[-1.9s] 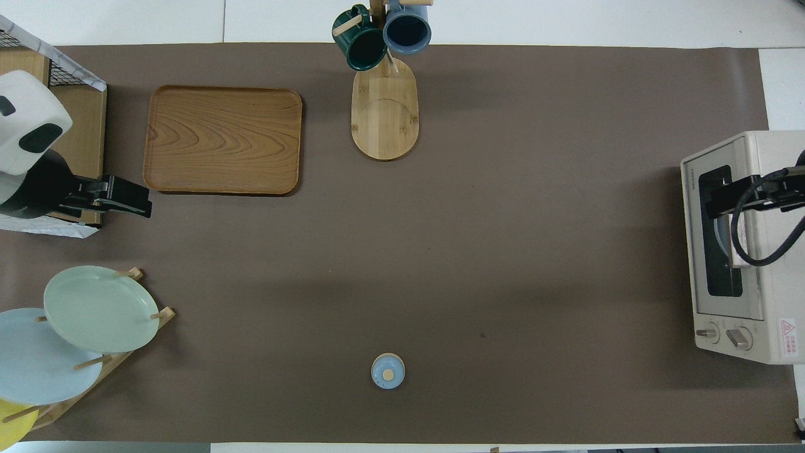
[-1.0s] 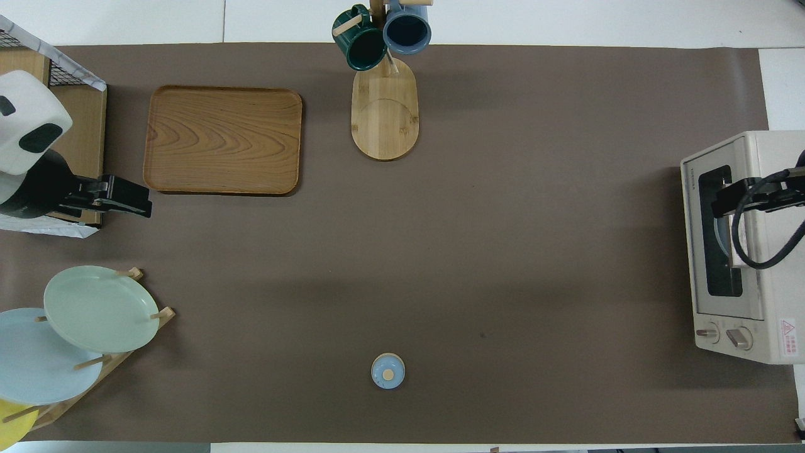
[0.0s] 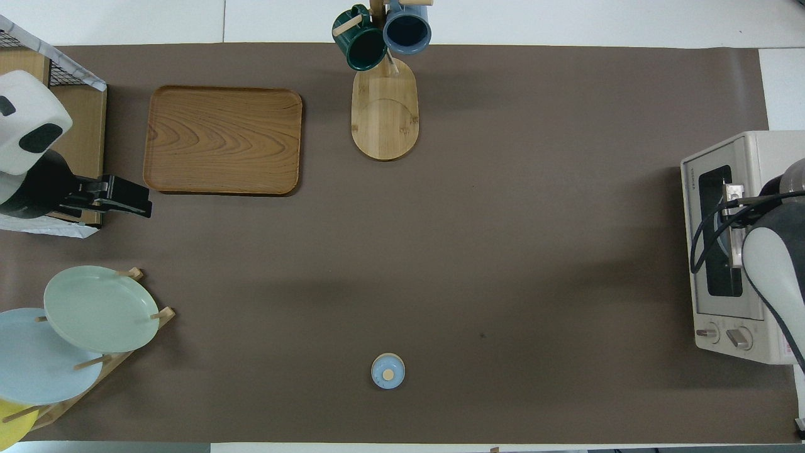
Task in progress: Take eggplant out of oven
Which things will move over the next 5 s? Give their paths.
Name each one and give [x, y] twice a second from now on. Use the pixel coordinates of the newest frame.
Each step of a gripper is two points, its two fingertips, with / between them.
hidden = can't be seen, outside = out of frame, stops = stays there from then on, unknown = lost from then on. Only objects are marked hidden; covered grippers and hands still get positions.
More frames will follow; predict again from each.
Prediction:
toaster oven door: [723, 232] [723, 232] [705, 232] [678, 232] [657, 235] stops
robot's right gripper: [738, 221]/[738, 221] [733, 222]/[733, 222] [708, 223]/[707, 223] [643, 222]/[643, 222] [609, 224]/[608, 224] [597, 217]/[597, 217] [627, 211]/[606, 212] [667, 229]/[646, 229] [678, 231]/[656, 232] [674, 234]/[665, 235] [660, 228]/[659, 229]

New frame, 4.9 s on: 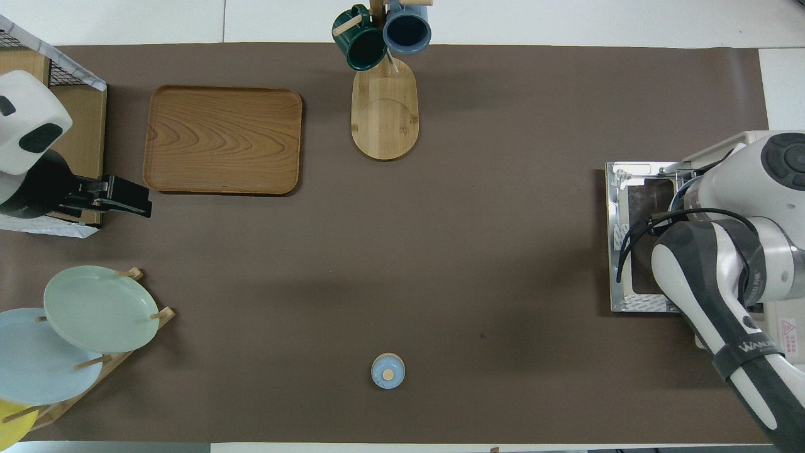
toaster oven door: [652, 237] [652, 237] [652, 237] [652, 237] [652, 237] [652, 237] [652, 237] [652, 237] [660, 235] [697, 233] [723, 232]
light blue plate: [713, 226] hidden [438, 239] [427, 247] hidden hidden [424, 249] stops
dark purple eggplant: hidden hidden [459, 243] [445, 250] hidden hidden [423, 249] stops
robot's left gripper: [143, 208]/[77, 208] [143, 208]/[77, 208] [143, 208]/[77, 208] [143, 208]/[77, 208] [143, 208]/[77, 208] [146, 208]/[80, 208] [282, 215]/[222, 215] [426, 233]/[375, 235] [446, 238]/[402, 240] stops
robot's right gripper: [669, 232]/[668, 232] [549, 217]/[548, 217] [406, 234]/[404, 234] [378, 248]/[375, 248] [420, 226]/[403, 226] [542, 216]/[541, 216] [595, 235]/[594, 235] [605, 236]/[603, 237] [611, 234]/[608, 235] [713, 217]/[710, 219] [743, 224]/[733, 227]

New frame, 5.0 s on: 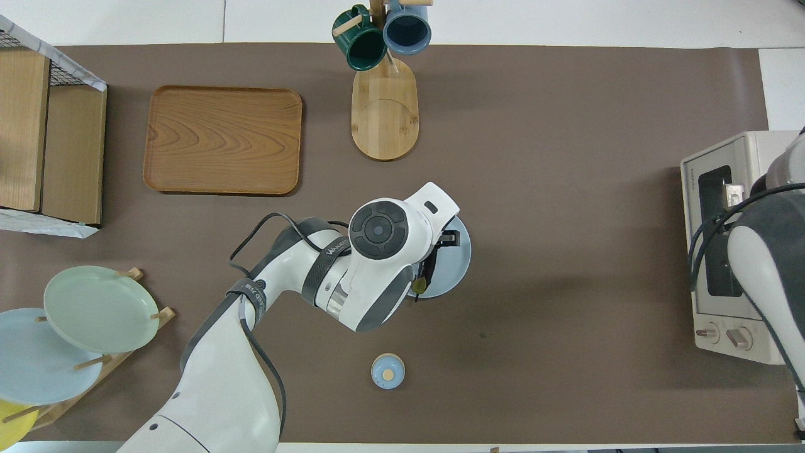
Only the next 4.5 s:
dark purple eggplant: [426, 249] [418, 247] [366, 217] [266, 175] [223, 142] [218, 131] stops
robot's left gripper: [444, 237]/[404, 238] [432, 238]/[414, 238] [403, 215]/[385, 216] [259, 152]/[239, 153] [243, 132]/[226, 132] [229, 120]/[212, 121] [229, 121]/[197, 121] [214, 107]/[167, 106] [133, 147]/[71, 146] [129, 211]/[64, 213]
robot's right gripper: [742, 225]/[735, 227] [750, 209]/[716, 215] [770, 210]/[705, 218] [784, 209]/[718, 216] stops

